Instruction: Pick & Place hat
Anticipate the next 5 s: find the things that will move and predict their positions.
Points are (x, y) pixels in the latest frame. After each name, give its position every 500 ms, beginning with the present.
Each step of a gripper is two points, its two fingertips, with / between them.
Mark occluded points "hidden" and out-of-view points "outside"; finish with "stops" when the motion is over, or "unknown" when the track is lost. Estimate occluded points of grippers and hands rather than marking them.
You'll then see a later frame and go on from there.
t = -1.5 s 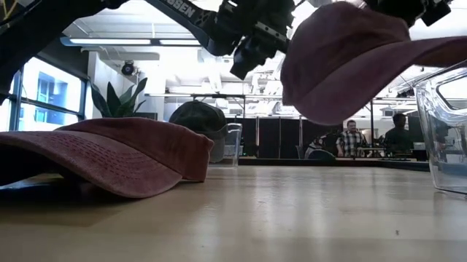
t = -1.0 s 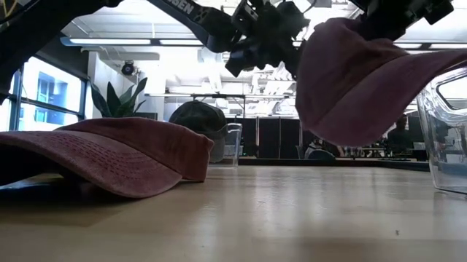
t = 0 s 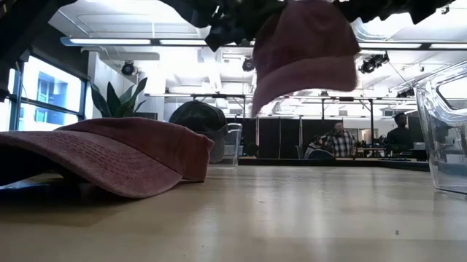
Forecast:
maroon baseball cap: (306, 51) (305, 58) (304, 64) (307, 67) (301, 53) (288, 56) (298, 58) (315, 58) (352, 53) (395, 46) (438, 39)
robot's left gripper: (286, 7)/(286, 7) (287, 19)/(287, 19) (291, 13)/outside (279, 37)/(270, 25) (267, 4)/(267, 4) outside (281, 13)/(281, 13) (278, 16)/(262, 2) (255, 46)/(240, 33) (233, 41)/(214, 23) (232, 41)/(214, 22)
robot's right gripper: outside/(311, 14) (310, 16)/(307, 21) (307, 13)/(306, 14) (314, 15)/(313, 16) outside outside/(307, 8) (303, 11)/(292, 25) outside outside outside outside

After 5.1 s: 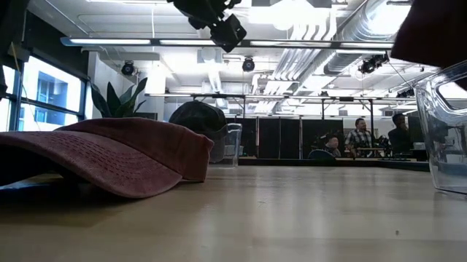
maroon baseball cap: (447, 38) (455, 56) (460, 69) stops
robot's left gripper: (233, 41)/(215, 23) (232, 42)/(215, 23) (233, 46)/(217, 28) (236, 48)/(225, 32) (201, 20)/(190, 3) (154, 62)/(154, 50) (78, 106)/(88, 98) outside outside outside outside
robot's right gripper: outside outside outside outside/(449, 4) outside (289, 57)/(288, 64) (270, 60)/(268, 67) (268, 55)/(265, 62) stops

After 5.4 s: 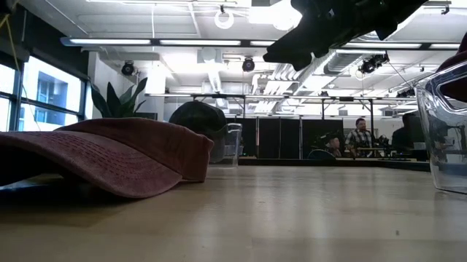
black baseball cap: hidden hidden hidden (31, 49) (73, 52) (207, 57) (223, 80) (240, 104) (260, 117) (293, 89) (312, 65)
robot's left gripper: outside outside outside outside outside outside (243, 49)/(243, 49) (245, 68)/(245, 68) (244, 67)/(244, 66) (268, 51)/(258, 33) (298, 60)/(275, 38)
robot's right gripper: (270, 52)/(266, 59) (270, 54)/(266, 60) (272, 57)/(268, 63) (266, 49)/(263, 55) (260, 35)/(258, 41) (290, 49)/(288, 54) (308, 50)/(303, 59) (273, 84)/(270, 88) (275, 96)/(275, 96) (311, 22)/(310, 22) (314, 2)/(314, 2)

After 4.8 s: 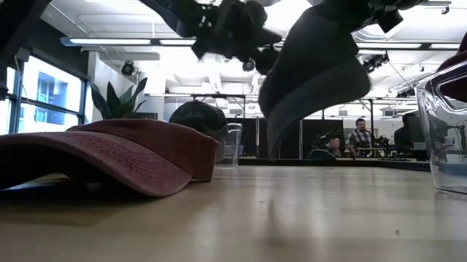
black baseball cap: (312, 73) (307, 62) (292, 84) (293, 114) (292, 130) (290, 133) (293, 128) (295, 122) (294, 124) (284, 132) (279, 135)
robot's left gripper: (294, 59)/(279, 39) (280, 35)/(242, 8) (260, 17)/outside (262, 65)/(260, 62) (267, 112)/(265, 109) (265, 111)/(261, 102) (273, 93)/(263, 71) (268, 68)/(252, 48) (280, 95)/(267, 75) (288, 124)/(276, 97) (285, 91)/(267, 58)
robot's right gripper: (316, 10)/(316, 10) (313, 10)/(313, 11) (336, 24)/(336, 24) (334, 63)/(333, 63) (331, 101)/(330, 101) (320, 102)/(312, 117) (330, 84)/(313, 106) (347, 57)/(324, 79) (344, 58)/(321, 81) (312, 87)/(299, 108) (321, 69)/(298, 93)

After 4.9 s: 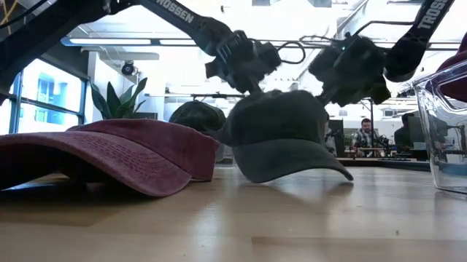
black baseball cap: (279, 134) (282, 140) (283, 146) (282, 148) (282, 148) (285, 146) (290, 145) (296, 144) (298, 145) (289, 129) (248, 74)
robot's left gripper: (284, 103)/(268, 71) (275, 107)/(268, 82) (259, 107)/(253, 79) (253, 97)/(255, 77) (218, 132)/(229, 109) (256, 126)/(261, 102) (279, 139)/(276, 106) (292, 132)/(289, 103) (294, 133)/(293, 111) (289, 91)/(288, 90) (245, 21)/(244, 21)
robot's right gripper: (317, 79)/(298, 103) (306, 90)/(292, 109) (298, 109)/(292, 127) (298, 106)/(294, 125) (287, 107)/(282, 128) (301, 103)/(289, 127) (300, 110)/(291, 130) (303, 97)/(293, 115) (308, 69)/(297, 84) (311, 67)/(301, 84) (323, 67)/(311, 84)

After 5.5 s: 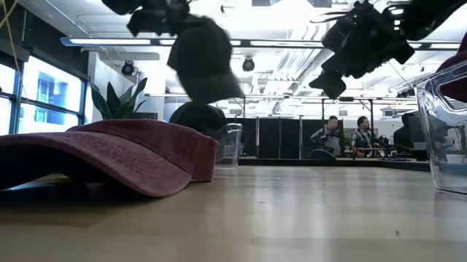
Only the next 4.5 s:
black baseball cap: (204, 61) (192, 92) (194, 98) (197, 108) (198, 115) (198, 118) (198, 117) (198, 119) stops
robot's left gripper: (208, 23)/(208, 23) (193, 54)/(193, 54) (196, 65)/(196, 65) (199, 85)/(199, 85) (204, 93)/(204, 93) (196, 95)/(196, 95) (200, 96)/(200, 96) (199, 100)/(199, 100) (199, 102)/(199, 101) (199, 90)/(202, 84)
robot's right gripper: (322, 67)/(310, 85) (316, 61)/(305, 78) (316, 60)/(305, 78) (315, 61)/(305, 78) (315, 61)/(304, 78) (315, 61)/(304, 78) (314, 61)/(304, 79) (312, 65)/(303, 81) (309, 61)/(301, 78) (309, 62)/(301, 78)

